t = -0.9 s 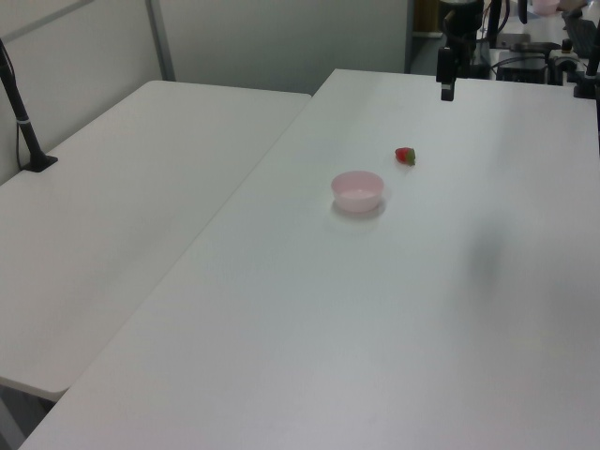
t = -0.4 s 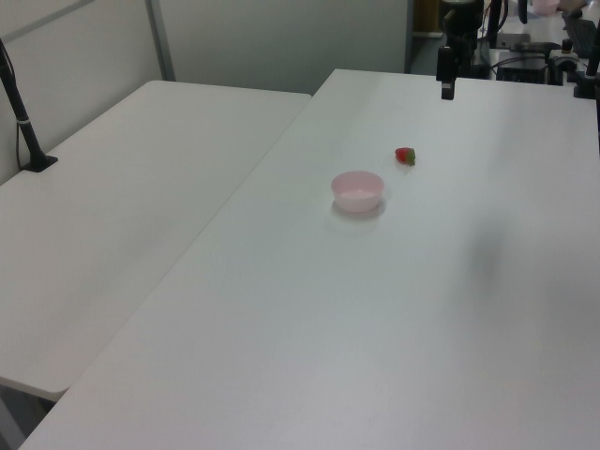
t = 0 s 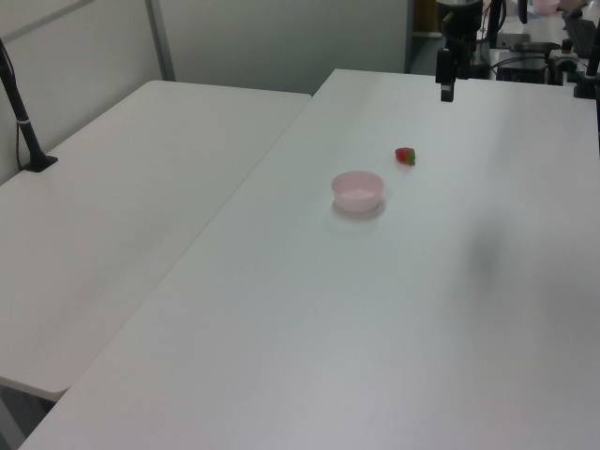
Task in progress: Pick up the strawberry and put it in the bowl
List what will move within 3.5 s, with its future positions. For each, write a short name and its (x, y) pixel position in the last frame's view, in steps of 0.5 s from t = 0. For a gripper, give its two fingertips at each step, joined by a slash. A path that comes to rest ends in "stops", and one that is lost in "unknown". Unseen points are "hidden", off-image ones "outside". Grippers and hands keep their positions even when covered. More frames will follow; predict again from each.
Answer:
red strawberry: (405, 156) (405, 156) (405, 156) (405, 156) (405, 156) (400, 145) (379, 163) (367, 173)
gripper: (462, 80)/(447, 101) (453, 81)/(433, 99) (425, 118)/(397, 131) (416, 144)/(389, 152) (415, 150)/(394, 155) (408, 145)/(394, 150) (376, 155)/(363, 162) (374, 164)/(351, 176)

